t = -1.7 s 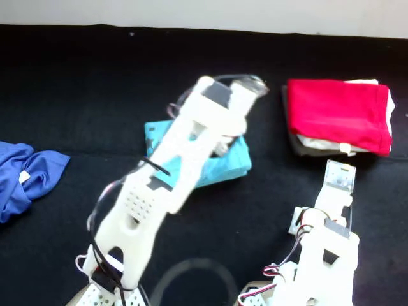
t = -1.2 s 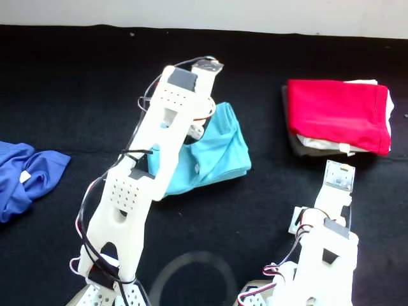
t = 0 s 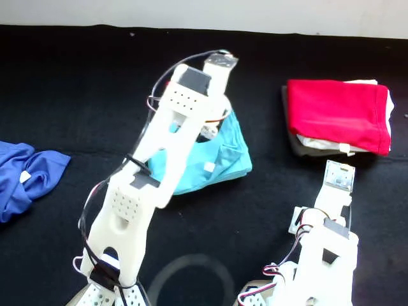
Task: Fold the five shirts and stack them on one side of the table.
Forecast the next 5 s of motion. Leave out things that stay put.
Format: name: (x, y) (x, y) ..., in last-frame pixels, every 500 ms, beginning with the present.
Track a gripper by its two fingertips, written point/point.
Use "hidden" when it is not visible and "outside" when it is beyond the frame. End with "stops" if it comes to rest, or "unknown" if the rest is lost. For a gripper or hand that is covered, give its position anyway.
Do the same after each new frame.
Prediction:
left gripper: (201, 143)/(195, 140) (232, 173)/(226, 168) (217, 137)/(211, 134) (209, 127)/(202, 124) (187, 120)/(181, 118) (172, 127)/(166, 125) (157, 135)/(151, 133) (149, 137)/(142, 136) (149, 133)/(143, 131) (152, 134)/(145, 133) (149, 126)/(142, 124)
right gripper: (306, 223)/(313, 225) (306, 223)/(313, 225) (306, 223)/(313, 225) (306, 223)/(313, 225) (302, 220)/(309, 221) (283, 202)/(290, 202) (263, 184)/(270, 183) (245, 160)/(251, 159) (226, 126)/(233, 125) (222, 128)/(229, 126) (234, 105)/(242, 104)

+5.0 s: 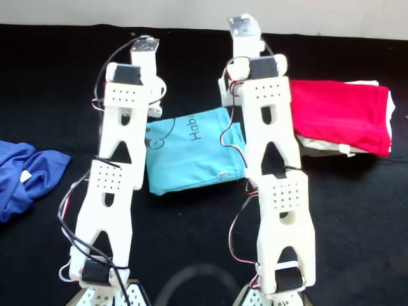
turquoise printed shirt: (194, 152) (194, 152) (198, 150) (218, 139) (238, 128) (269, 116) (317, 104) (333, 105) (341, 108) (345, 110) (346, 112)
left gripper: (149, 126)/(142, 124) (126, 126)/(120, 126) (108, 128)/(101, 128) (104, 132)/(97, 132) (100, 135)/(93, 135) (98, 138)/(91, 138) (98, 138)/(91, 138) (98, 138)/(91, 138) (98, 138)/(91, 138) (98, 138)/(91, 138) (81, 132)/(74, 133)
right gripper: (234, 105)/(242, 104) (223, 126)/(236, 121) (218, 139)/(234, 131) (236, 121)/(248, 115) (253, 102)/(262, 99) (284, 87)/(290, 86) (333, 75)/(339, 76) (356, 80)/(362, 82) (372, 89)/(378, 92) (378, 95)/(386, 98) (385, 92)/(399, 100)

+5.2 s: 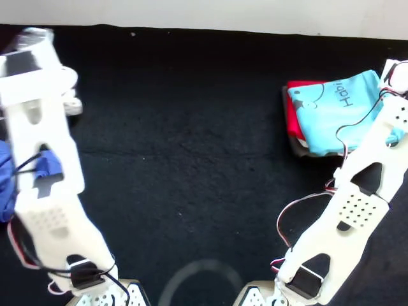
royal blue printed shirt: (20, 177) (20, 177) (20, 177) (19, 178) (33, 165) (72, 157) (115, 173) (129, 180) (127, 176) stops
left gripper: (73, 129)/(66, 130) (43, 158)/(18, 166) (43, 167)/(21, 171) (39, 170)/(30, 170) (64, 149)/(59, 146) (120, 129)/(114, 125) (140, 136)/(124, 127) (124, 138)/(99, 129) (93, 136)/(66, 136) (36, 163)/(14, 170) outside
right gripper: (389, 91)/(405, 100) (371, 88)/(392, 95) (349, 96)/(372, 103) (317, 128)/(343, 133) (294, 164)/(319, 167) (283, 188)/(307, 189) (279, 194)/(303, 196) (270, 193)/(294, 192) (250, 193)/(272, 188) (199, 203)/(218, 191) (144, 211)/(155, 197)

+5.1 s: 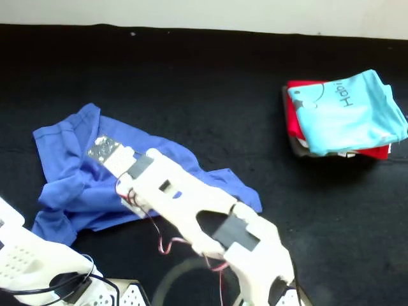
royal blue printed shirt: (128, 174) (150, 163) (178, 151) (178, 151) (178, 151) (178, 151) (178, 151) (179, 150) (183, 145) (191, 140) (218, 147)
left gripper: outside (3, 189)/(0, 201) (17, 178)/(0, 189) (18, 178)/(0, 189) (1, 176)/(0, 189) outside outside outside outside (58, 154)/(33, 158) (117, 142)/(89, 141)
right gripper: (144, 212)/(152, 201) (201, 142)/(208, 138) (231, 121)/(244, 118) (208, 122)/(228, 116) (165, 161)/(182, 150) (133, 227)/(146, 210) (126, 236)/(135, 224) (131, 230)/(136, 222) (166, 194)/(171, 189) (232, 159)/(238, 156) (331, 135)/(337, 137)

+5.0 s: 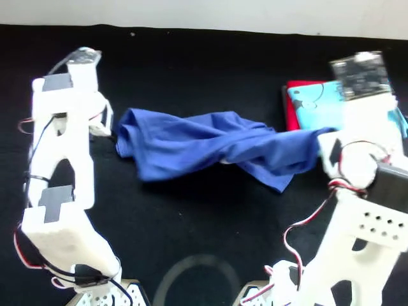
royal blue printed shirt: (218, 147) (224, 149) (227, 152) (226, 146) (215, 128) (202, 149) (196, 166) (195, 171) (195, 171) (195, 169) (198, 168)
left gripper: (117, 142)/(89, 141) (146, 171)/(121, 163) (156, 180)/(144, 174) (142, 135)/(135, 133) (109, 110)/(103, 110) (103, 167)/(96, 165) (106, 192)/(91, 186) (118, 189)/(96, 182) (129, 190)/(110, 185) (117, 169)/(106, 166) (118, 167)/(108, 162)
right gripper: (331, 135)/(337, 137) (327, 138)/(334, 140) (321, 145)/(328, 147) (328, 122)/(334, 124) (311, 85)/(318, 86) (291, 114)/(298, 114) (284, 165)/(290, 166) (285, 198)/(291, 199) (285, 198)/(291, 199) (285, 187)/(292, 188) (296, 167)/(302, 169)

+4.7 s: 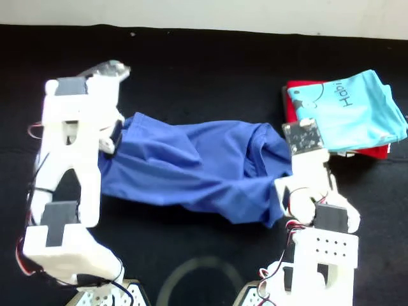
royal blue printed shirt: (194, 167) (200, 168) (205, 169) (206, 171) (205, 172) (205, 172) (205, 172) (207, 168) (209, 164) (212, 142) (205, 112)
left gripper: (109, 156)/(103, 154) (123, 174)/(111, 167) (137, 191)/(118, 180) (156, 205)/(137, 192) (175, 219)/(160, 203) (169, 229)/(152, 214) (183, 234)/(167, 221) (174, 209)/(163, 200) (166, 183)/(158, 178) (134, 126)/(128, 123) (93, 104)/(87, 105)
right gripper: (286, 180)/(292, 181) (302, 159)/(308, 160) (319, 139)/(325, 140) (321, 137)/(327, 138) (320, 140)/(326, 141) (320, 140)/(326, 141) (317, 139)/(323, 140) (317, 131)/(323, 132) (317, 122)/(324, 124) (326, 87)/(333, 89) (312, 25)/(322, 25)

